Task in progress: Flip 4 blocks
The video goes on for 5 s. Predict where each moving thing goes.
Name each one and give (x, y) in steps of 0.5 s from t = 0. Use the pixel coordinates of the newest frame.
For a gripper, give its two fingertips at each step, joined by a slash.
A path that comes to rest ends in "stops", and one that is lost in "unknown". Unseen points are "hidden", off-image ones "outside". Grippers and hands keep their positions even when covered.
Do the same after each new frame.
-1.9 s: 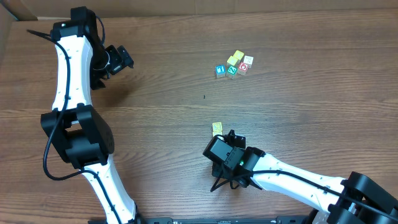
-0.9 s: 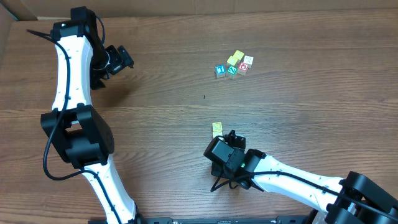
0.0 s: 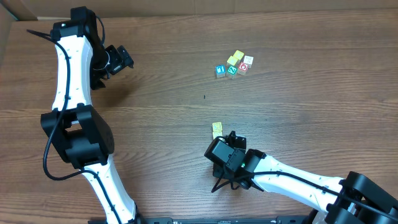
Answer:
robot's right gripper: (224, 167)/(225, 167) (225, 164)/(226, 164) (224, 164)/(224, 164) (222, 164)/(223, 164) (207, 139)/(207, 139) (201, 139)/(201, 139) (201, 139)/(201, 139) (205, 136)/(205, 136) (208, 134)/(208, 134) (211, 131)/(211, 131) (212, 134)/(212, 134)

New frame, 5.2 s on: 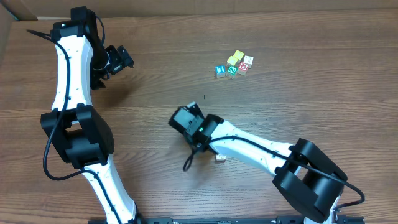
robot's right gripper: (203, 132)/(203, 132) (219, 106)/(219, 106) (218, 113)/(218, 113) (220, 118)/(220, 118) (221, 120)/(221, 120) (220, 115)/(220, 115) (250, 71)/(282, 72) (266, 66)/(299, 69) (280, 55)/(316, 60) (338, 51)/(386, 60) (376, 99)/outside

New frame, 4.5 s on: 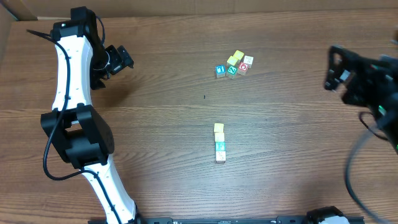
robot's left gripper: (107, 85)/(131, 68) (107, 85)/(131, 68) (107, 85)/(131, 68) (107, 85)/(131, 68) (107, 85)/(131, 68) (107, 85)/(131, 68) (107, 85)/(131, 68) (107, 85)/(131, 68) (107, 85)/(131, 68) (98, 75)/(124, 57) (57, 68)/(92, 44)
robot's right gripper: (338, 51)/(386, 60) (376, 99)/outside (350, 131)/(391, 122) (307, 120)/(340, 116) (292, 126)/(322, 125) stops

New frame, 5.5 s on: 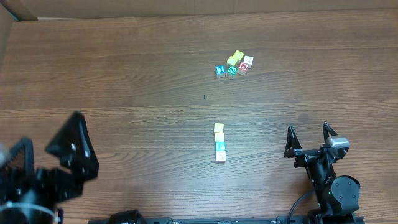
robot's left gripper: (33, 136)/(78, 115) (56, 183)/(99, 163) (77, 190)/(114, 173) (44, 159)/(88, 168) (47, 143)/(88, 153) (74, 126)/(106, 128) (95, 125)/(122, 121) (108, 136)/(136, 128) (109, 135)/(139, 129) stops

